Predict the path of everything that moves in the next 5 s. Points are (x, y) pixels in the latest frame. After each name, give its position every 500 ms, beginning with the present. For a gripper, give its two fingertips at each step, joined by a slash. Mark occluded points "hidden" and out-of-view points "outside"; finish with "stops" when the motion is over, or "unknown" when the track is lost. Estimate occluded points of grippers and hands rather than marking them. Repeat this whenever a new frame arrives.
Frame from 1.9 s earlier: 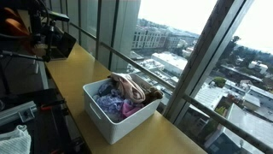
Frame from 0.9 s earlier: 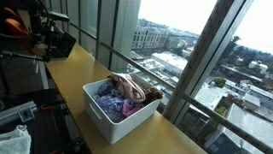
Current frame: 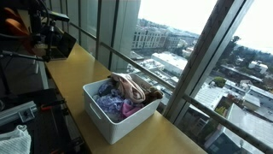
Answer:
gripper: (38, 40)/(37, 30) (38, 40)/(37, 30) (38, 40)/(37, 30) (38, 40)/(37, 30) (38, 40)/(37, 30) (38, 40)/(37, 30) (38, 40)/(37, 30) (71, 45)/(66, 35) (111, 60)/(102, 52) (127, 77)/(117, 71) (127, 90)/(118, 83)

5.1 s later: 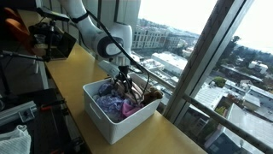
pale pink garment: (129, 89) (130, 92) (130, 90) (130, 80) (118, 69) (99, 59) (88, 72) (90, 76) stops
gripper: (126, 92)/(117, 85) (123, 98)/(117, 92) (122, 94)/(121, 93) (126, 81)/(124, 80) (125, 55)/(124, 54) (97, 52)/(96, 51) (83, 71)/(82, 69) (89, 78)/(87, 75) (101, 68)/(97, 61) (118, 74)/(114, 66) (125, 95)/(121, 86)

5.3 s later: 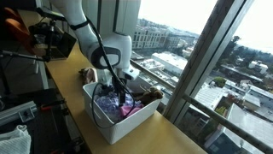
purple floral garment: (116, 99) (117, 103) (118, 104) (119, 100) (125, 87) (126, 64) (119, 47) (108, 39) (100, 26) (94, 9) (90, 9)
white cloth: (113, 115) (112, 117) (112, 117) (111, 113) (112, 96) (114, 70) (108, 53) (96, 45) (88, 33) (83, 17) (78, 17)
gripper: (121, 106)/(117, 95) (114, 119)/(111, 108) (114, 119)/(112, 111) (117, 113)/(116, 110) (124, 93)/(123, 93) (127, 64)/(127, 64) (119, 43)/(119, 43) (106, 37)/(106, 37) (99, 27)/(99, 27) (92, 6)/(92, 6) (87, 6)/(87, 6)

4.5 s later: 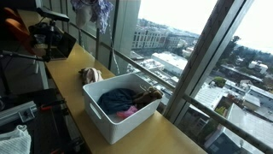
purple floral garment: (95, 9) (90, 9) (91, 22) (96, 41) (96, 56) (93, 67) (92, 73) stops
white cloth: (84, 17) (78, 16) (80, 29) (85, 47) (84, 62) (80, 72) (77, 80) stops
gripper: (92, 6)/(92, 6) (87, 6)/(87, 6) (89, 21)/(89, 21) (96, 40)/(96, 40) (95, 55)/(95, 55) (91, 66)/(91, 66) (88, 77)/(88, 77) (88, 77)/(86, 74) (96, 70)/(92, 63) (102, 70)/(98, 62) (117, 67)/(114, 59)

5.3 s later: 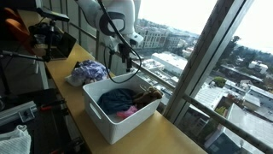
brown plush toy: (148, 96) (148, 96) (148, 96) (148, 96) (148, 97) (147, 96) (147, 95) (143, 85) (133, 69) (114, 53) (95, 43)
gripper: (128, 71)/(124, 63) (129, 92)/(126, 82) (139, 102)/(135, 93) (141, 104)/(137, 96) (144, 105)/(141, 99) (144, 103)/(144, 102) (143, 101)/(142, 100) (141, 91)/(140, 91) (133, 77)/(132, 76) (115, 59)/(114, 59) (94, 48)/(93, 47)

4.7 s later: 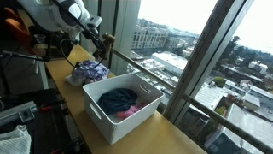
brown plush toy: (104, 46) (87, 40) (78, 48) (79, 48) (93, 56) (102, 68) (105, 71) stops
gripper: (104, 53)/(104, 52) (87, 46)/(87, 46) (76, 53)/(76, 52) (75, 51)/(75, 50) (90, 59)/(90, 58) (97, 73)/(97, 72) (101, 75)/(99, 69) (105, 75)/(103, 67) (114, 68)/(111, 60) (122, 73)/(118, 64) (123, 86)/(118, 77)

